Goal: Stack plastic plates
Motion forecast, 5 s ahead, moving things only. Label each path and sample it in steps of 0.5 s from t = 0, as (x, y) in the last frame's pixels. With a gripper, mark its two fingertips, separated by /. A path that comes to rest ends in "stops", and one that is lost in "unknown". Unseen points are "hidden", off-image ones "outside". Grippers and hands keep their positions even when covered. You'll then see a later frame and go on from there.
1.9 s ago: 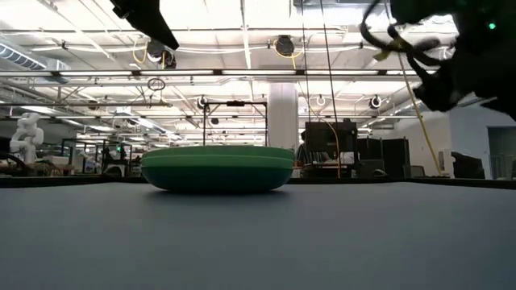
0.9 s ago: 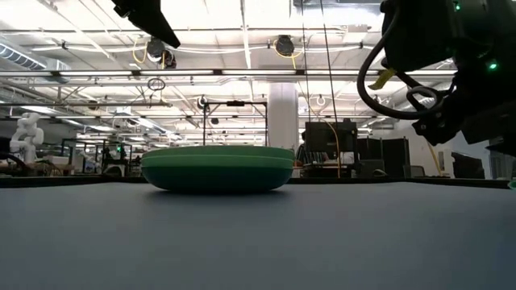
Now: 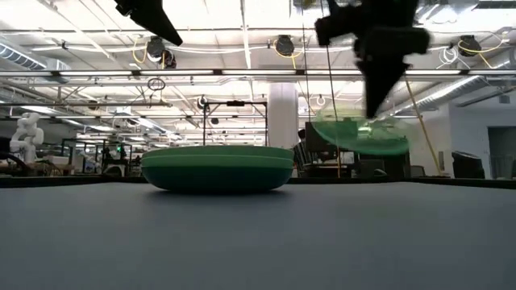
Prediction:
translucent green plastic plate: (360, 133) (260, 103) hidden hidden hidden hidden hidden hidden hidden hidden hidden
robot's left gripper: (183, 44)/(183, 44) (182, 44)/(183, 44) (182, 44)/(182, 44) (182, 44)/(182, 44) (182, 44)/(183, 44) (187, 40)/(187, 39) (186, 40)/(186, 40) (186, 40)/(186, 40) (186, 40)/(186, 40) (186, 40)/(186, 40) (169, 44)/(168, 43)
robot's right gripper: (371, 115)/(371, 115) (285, 95)/(285, 95) (259, 102)/(257, 100) (270, 113)/(269, 112) (237, 111)/(241, 111) (238, 128)/(243, 129) (238, 145)/(243, 146) (240, 148)/(244, 149) (239, 157)/(244, 157) (234, 141)/(238, 143) (274, 81)/(275, 84)

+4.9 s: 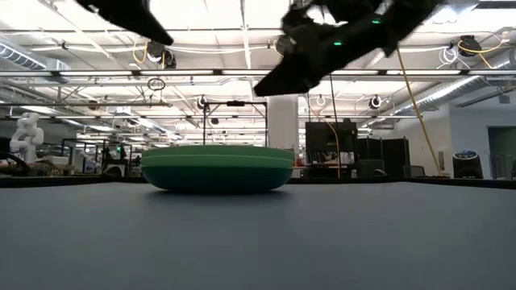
robot's left gripper: (176, 43)/(176, 42) (143, 51)/(142, 49) (125, 52)/(125, 49) (124, 74)/(124, 71) (116, 104)/(116, 103) stops
robot's right gripper: (257, 89)/(259, 92) (335, 56)/(333, 59) (377, 67)/(375, 70) (383, 101)/(382, 103) (389, 122)/(388, 123) stops

